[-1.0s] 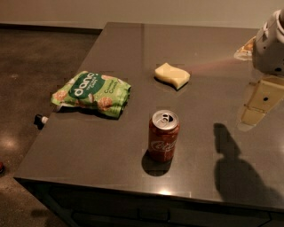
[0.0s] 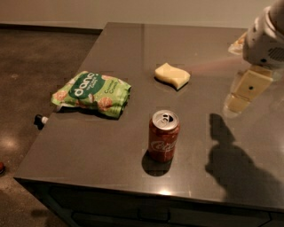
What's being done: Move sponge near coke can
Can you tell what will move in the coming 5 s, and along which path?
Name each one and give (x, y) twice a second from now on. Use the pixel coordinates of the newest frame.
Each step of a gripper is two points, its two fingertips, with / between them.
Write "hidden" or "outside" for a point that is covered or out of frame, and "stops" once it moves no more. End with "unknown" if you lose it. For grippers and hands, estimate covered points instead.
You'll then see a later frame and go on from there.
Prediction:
yellow sponge: (172, 76) (172, 76) (172, 76) (172, 76) (172, 76) (172, 76) (171, 76) (180, 72) (190, 75) (201, 92) (208, 111)
robot gripper: (230, 113)/(231, 50) (204, 98)/(217, 47) (184, 87)/(204, 50) (175, 87)/(193, 58) (170, 87)/(186, 64) (169, 85)/(181, 69) (172, 82)/(178, 72) (183, 78)/(188, 67) (196, 81)/(200, 70) (208, 98)/(210, 86) (217, 117)/(217, 103)

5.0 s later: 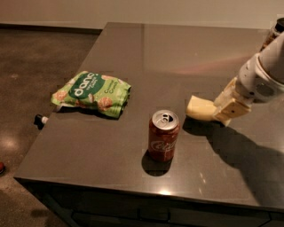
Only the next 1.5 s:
yellow sponge: (208, 111) (202, 127) (198, 136) (195, 143)
red coke can: (164, 136) (164, 136) (161, 136) (157, 138)
robot gripper: (217, 117)/(217, 103) (212, 133)/(211, 118) (208, 144)/(205, 124) (205, 152)/(201, 128)

